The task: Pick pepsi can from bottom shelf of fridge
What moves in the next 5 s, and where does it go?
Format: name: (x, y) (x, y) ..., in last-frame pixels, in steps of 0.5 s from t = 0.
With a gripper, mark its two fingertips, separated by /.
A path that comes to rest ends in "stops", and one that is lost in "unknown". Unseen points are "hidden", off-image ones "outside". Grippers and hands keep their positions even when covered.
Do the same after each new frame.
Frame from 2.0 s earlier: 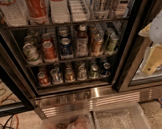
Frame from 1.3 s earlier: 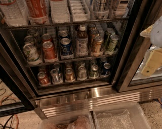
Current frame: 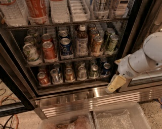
robot gripper: (107, 91)/(115, 62) (106, 94)/(113, 65) (106, 95)/(112, 67) (102, 99)/(112, 74) (99, 102)/(113, 80) (96, 99)/(113, 80) (96, 97)/(114, 78) (94, 96)/(115, 80) (91, 91)/(115, 79) (89, 91)/(113, 79) (87, 91)/(111, 80)

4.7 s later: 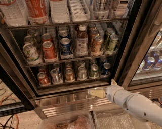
robot gripper: (88, 91)/(112, 79) (87, 91)/(111, 81) (85, 91)/(109, 82) (85, 89)/(110, 83) (85, 88)/(110, 82) (87, 86)/(111, 81) (89, 84)/(112, 80) (91, 81)/(114, 79) (94, 80)/(113, 78) (95, 79)/(110, 78) (93, 80)/(108, 79)

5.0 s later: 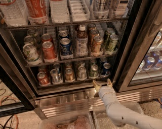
robot gripper: (93, 80)/(108, 79) (95, 79)/(110, 77) (97, 77)/(111, 75) (99, 75)/(110, 74) (100, 75)/(110, 74) (100, 73)/(110, 72) (100, 71)/(110, 70) (100, 69)/(111, 69) stops

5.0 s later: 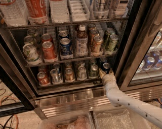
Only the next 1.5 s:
robot gripper: (100, 69)/(111, 68) (100, 68)/(112, 68) (102, 66)/(113, 66) (101, 69)/(113, 68)

